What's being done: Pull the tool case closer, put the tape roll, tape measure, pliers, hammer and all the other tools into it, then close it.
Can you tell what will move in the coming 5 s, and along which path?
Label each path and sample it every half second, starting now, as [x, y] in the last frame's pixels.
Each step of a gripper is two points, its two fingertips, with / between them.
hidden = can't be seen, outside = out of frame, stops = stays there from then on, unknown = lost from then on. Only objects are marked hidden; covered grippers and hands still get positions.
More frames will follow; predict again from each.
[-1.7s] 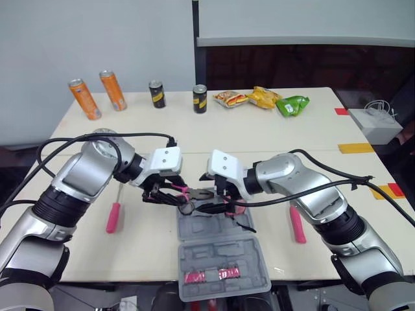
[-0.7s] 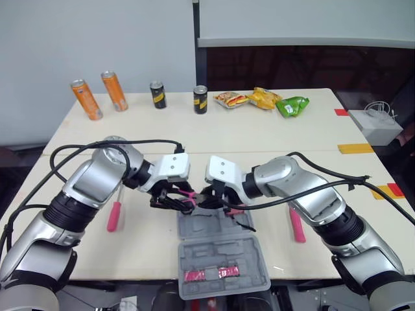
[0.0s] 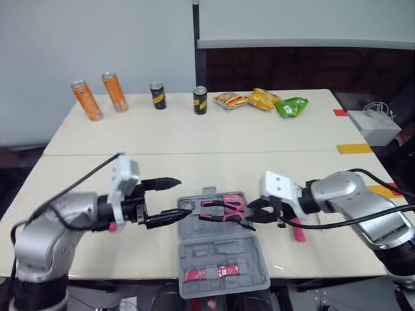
grey tool case: [221, 244] [220, 244] [219, 244] [216, 245] [213, 246] [213, 246] [213, 246] [213, 247] [212, 249] [212, 252] [212, 253]
pink and black pliers: [227, 211] [221, 212] [214, 215] [204, 222] [198, 224] [197, 225] [197, 225] [197, 226] [197, 228] [196, 230] [196, 232]
clear tester screwdriver: [315, 211] [314, 209] [313, 209] hidden hidden [305, 206] [305, 206] [303, 208] [300, 211] [303, 211] [306, 212]
pink-handled hammer: [294, 214] [293, 213] [290, 211] [287, 210] [286, 209] [286, 209] [286, 209] [284, 211] [282, 213] [284, 213] [285, 214]
black tape roll: [186, 206] [185, 206] [184, 206] [180, 207] [178, 208] [178, 208] [178, 208] [178, 210] [177, 212] stops
pink tape measure: [234, 204] [232, 204] [230, 204] [227, 204] hidden [224, 205] [224, 205] [224, 205] hidden [222, 209] [223, 210]
left gripper: [182, 182]/[193, 211] [145, 201]/[154, 233] [124, 212]/[132, 244] [125, 211]/[134, 243] [122, 213]/[130, 245] [118, 216]/[126, 247] [119, 218]/[127, 249] [119, 220]/[127, 251] [119, 222]/[128, 252] [123, 222]/[134, 248] [129, 223]/[140, 246]
right gripper: [246, 206]/[244, 218] [236, 206]/[236, 216] [225, 210]/[226, 217] [215, 216]/[216, 223] [206, 212]/[209, 225] [200, 206]/[204, 226] [194, 212]/[196, 224] [194, 218]/[195, 222] [193, 220]/[195, 223] [213, 212]/[213, 215] [240, 208]/[238, 215]

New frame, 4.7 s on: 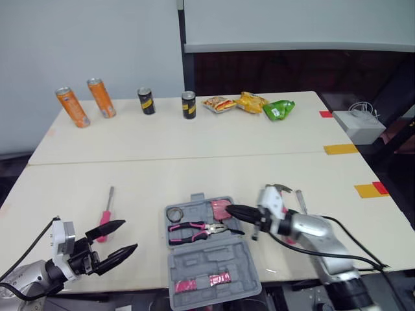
grey tool case: [211, 253] [212, 253] [214, 254] [214, 254] [213, 252] [211, 250] [210, 245] [213, 236] [216, 227] [218, 221] [219, 218]
pink and black pliers: [195, 231] [197, 232] [198, 232] [198, 233] [197, 231] [195, 229] [196, 224] [200, 217] [203, 209] [206, 203] [208, 201]
black tape roll: [174, 214] [176, 215] [177, 215] [178, 215] [176, 214] [175, 212] [177, 207] [181, 200] [185, 193] [189, 188] [191, 186]
pink tape measure: [222, 209] [223, 210] [224, 210] [225, 211] [223, 209] [222, 208] [223, 204] [226, 199] [230, 193] [232, 188] [234, 187]
left gripper: [126, 221]/[138, 245] [131, 225]/[142, 247] [136, 229]/[145, 248] [164, 246]/[165, 251] [170, 249]/[171, 251] [172, 246]/[172, 248] [174, 239]/[174, 241] [178, 231]/[178, 233] [182, 222]/[182, 224] [185, 215]/[185, 217] [187, 213]/[186, 215]
right gripper: [226, 207]/[226, 209] [249, 209]/[246, 220] [273, 212]/[266, 230] [261, 224]/[261, 227] [251, 232]/[252, 234] [242, 235]/[242, 236] [238, 230]/[239, 232] [240, 223]/[241, 225] [242, 216]/[243, 217] [244, 210]/[244, 212] [245, 209]/[246, 211]

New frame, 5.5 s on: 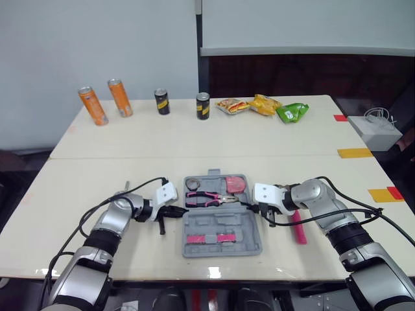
grey tool case: [220, 216] [221, 218] [222, 219] [223, 221] [223, 223] [222, 225] stops
pink and black pliers: [209, 199] [210, 201] [210, 202] [211, 203] [211, 205] [210, 207] stops
black tape roll: [193, 184] [193, 185] [193, 186] [193, 187] [194, 189] [193, 190] stops
pink tape measure: [235, 185] [237, 186] [237, 187] [238, 188] [239, 190] [238, 191] stops
left gripper: [189, 210]/[188, 212] [189, 212]/[189, 214] [189, 213]/[189, 215] [189, 214]/[189, 216] [189, 217]/[189, 219] [185, 221]/[184, 223] [168, 218]/[171, 221] [129, 226]/[141, 233] [82, 256]/[102, 266] [92, 243]/[106, 260] [111, 232]/[123, 252]
right gripper: [246, 207]/[247, 209] [248, 209]/[248, 210] [248, 210]/[249, 212] [249, 212]/[250, 214] [251, 214]/[252, 216] [257, 220]/[257, 222] [271, 211]/[269, 216] [312, 225]/[299, 242] [354, 241]/[334, 260] [331, 215]/[312, 236] [308, 198]/[293, 222]

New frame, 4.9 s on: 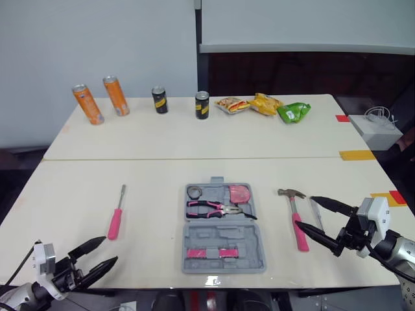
clear tester screwdriver: [318, 216] [316, 216] [316, 216] [316, 215] [316, 215] [314, 213] [312, 212] [312, 210] [309, 190] [255, 204] [218, 214]
left gripper: [106, 236]/[118, 257] [128, 214]/[141, 236] [140, 204]/[151, 229] [159, 205]/[165, 237] [176, 203]/[180, 239] [179, 198]/[182, 236] [181, 196]/[185, 233] [181, 196]/[186, 233] [184, 189]/[191, 225] [148, 193]/[159, 227] [126, 207]/[133, 240]
right gripper: [310, 197]/[294, 221] [301, 202]/[287, 227] [283, 192]/[278, 225] [310, 196]/[295, 216] [327, 202]/[302, 209] [328, 205]/[307, 207] [320, 205]/[300, 207] [315, 205]/[306, 207] [309, 189]/[302, 192] [255, 200]/[254, 206] [217, 211]/[217, 216]

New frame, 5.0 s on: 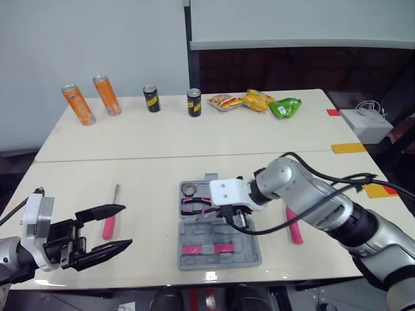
clear tester screwdriver: [218, 214] [213, 221] [209, 224] stops
left gripper: [126, 207]/[133, 240] [117, 212]/[122, 245] [113, 219]/[118, 252] [115, 223]/[119, 257] [119, 223]/[123, 258] [121, 223]/[126, 258] [126, 224]/[130, 259] [127, 223]/[133, 257] [119, 216]/[132, 239] [86, 241]/[105, 252] [89, 243]/[106, 257]
right gripper: [217, 211]/[217, 216] [210, 218]/[210, 223] [204, 221]/[203, 227] [196, 217]/[195, 227] [189, 211]/[189, 223] [193, 219]/[193, 221] [197, 223]/[197, 225] [198, 222]/[198, 224] [217, 209]/[216, 212] [291, 230]/[277, 242] [320, 223]/[302, 243]

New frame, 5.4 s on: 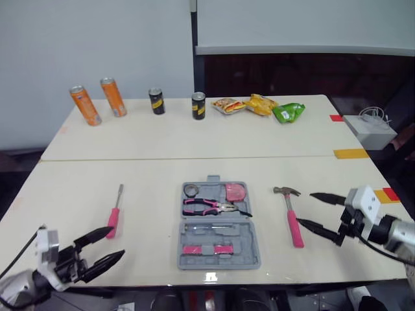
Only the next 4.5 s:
pink-handled hammer: [292, 216] [289, 213] [288, 211] [292, 211] [296, 211] [297, 224] [297, 241] [297, 247] stops
left gripper: [114, 227]/[125, 251] [142, 210]/[150, 239] [160, 199]/[167, 231] [163, 197]/[172, 228] [167, 194]/[176, 226] [170, 200]/[178, 233] [172, 209]/[179, 243] [173, 213]/[178, 249] [173, 215]/[180, 251] [173, 216]/[180, 253]
right gripper: [309, 194]/[296, 219] [296, 181]/[293, 207] [288, 175]/[290, 200] [290, 181]/[288, 201] [291, 188]/[285, 201] [292, 200]/[284, 211] [292, 213]/[283, 223] [313, 210]/[300, 226] [284, 205]/[307, 223] [279, 221]/[291, 213]

